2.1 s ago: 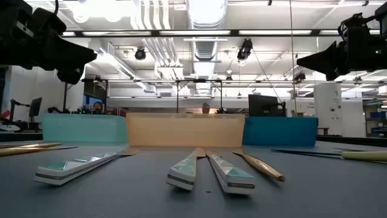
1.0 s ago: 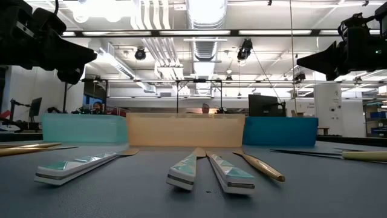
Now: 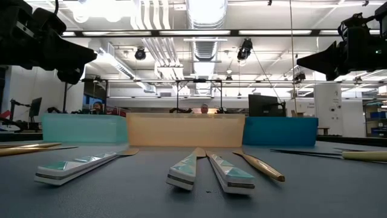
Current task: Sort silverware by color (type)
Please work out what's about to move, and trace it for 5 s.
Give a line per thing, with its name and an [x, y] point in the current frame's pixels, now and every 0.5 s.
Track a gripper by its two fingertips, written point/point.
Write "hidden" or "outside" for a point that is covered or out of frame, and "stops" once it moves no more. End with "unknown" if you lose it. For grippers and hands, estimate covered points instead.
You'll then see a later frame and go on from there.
robot's left gripper: [95, 57]/[93, 55] [95, 57]/[93, 55] [95, 57]/[93, 57] [95, 54]/[93, 55] outside outside outside [117, 9]/[116, 8] [121, 16]/[120, 15] [124, 17]/[123, 16] [125, 20]/[125, 18]
robot's right gripper: [296, 74]/[296, 74] [296, 74]/[296, 74] [296, 74]/[296, 74] [295, 69]/[295, 70] [297, 46]/[297, 46] [284, 34]/[284, 34] [262, 41]/[262, 41] [271, 73]/[272, 73] [293, 93]/[293, 93] [307, 99]/[308, 99] [304, 101]/[305, 101]

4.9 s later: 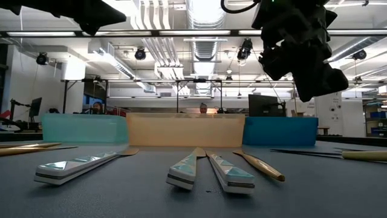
robot's right gripper: [305, 100]/[305, 101] [302, 102]/[302, 102] [307, 102]/[307, 102] outside outside [381, 116]/[385, 117] [379, 116]/[383, 118] outside outside outside outside

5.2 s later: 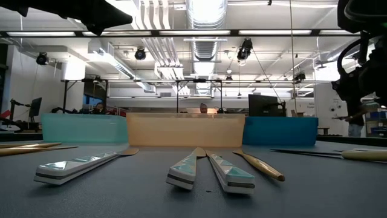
fork with cream handle: [378, 153] [375, 153] [374, 153] [372, 153] [372, 153] [371, 153] [371, 153] [364, 152] [358, 151] stops
robot's right gripper: outside outside outside outside outside outside outside [376, 155]/[376, 155] [370, 147]/[371, 147] [383, 141]/[384, 141] [386, 163]/[386, 160]

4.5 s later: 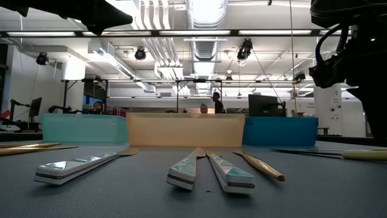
fork with cream handle: [358, 151] [360, 151] [362, 151] [352, 125] [310, 97] [246, 74] [232, 73] [240, 84] [248, 95] [257, 105] [264, 113]
robot's right gripper: [383, 141]/[384, 141] [386, 163]/[386, 160] [383, 164]/[384, 163] [373, 140]/[373, 139] [299, 94]/[300, 94] [233, 71]/[234, 72] [214, 62]/[215, 63] [229, 84]/[230, 84] [246, 98]/[247, 98] [256, 109]/[258, 109] [258, 114]/[260, 114]

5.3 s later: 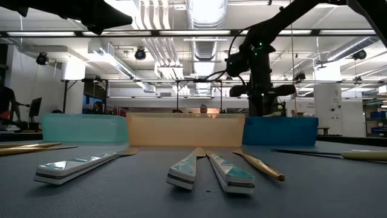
robot's left gripper: [131, 22]/[131, 21] [131, 22]/[131, 21] [131, 22]/[131, 21] [131, 22]/[131, 21] [131, 22]/[131, 21] [132, 20]/[131, 19] [132, 18]/[132, 16] [133, 46]/[133, 42] [106, 61]/[107, 56] [89, 84]/[91, 80] [41, 38]/[46, 32]
robot's right gripper: [263, 119]/[265, 119] [259, 127]/[261, 127] [261, 131]/[262, 131] [261, 135]/[263, 135] [259, 135]/[260, 135] [255, 134]/[262, 134] [244, 112]/[250, 112] [230, 59]/[233, 61] [237, 26]/[237, 29] [233, 2]/[232, 4] [239, 11]/[238, 12]

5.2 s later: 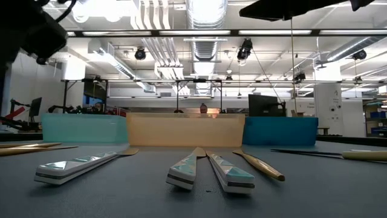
robot's left gripper: [1, 68]/[7, 64] [4, 69]/[8, 68] [43, 101]/[47, 100] [41, 124]/[44, 125] [42, 136]/[43, 136] [38, 136]/[45, 138] [32, 142]/[40, 145] [37, 144]/[45, 146] [37, 144]/[46, 146] [37, 144]/[46, 146] [40, 146]/[50, 147]
robot's right gripper: [239, 13]/[239, 14] [239, 17]/[238, 18] [240, 22]/[239, 22] [241, 25]/[240, 26] stops

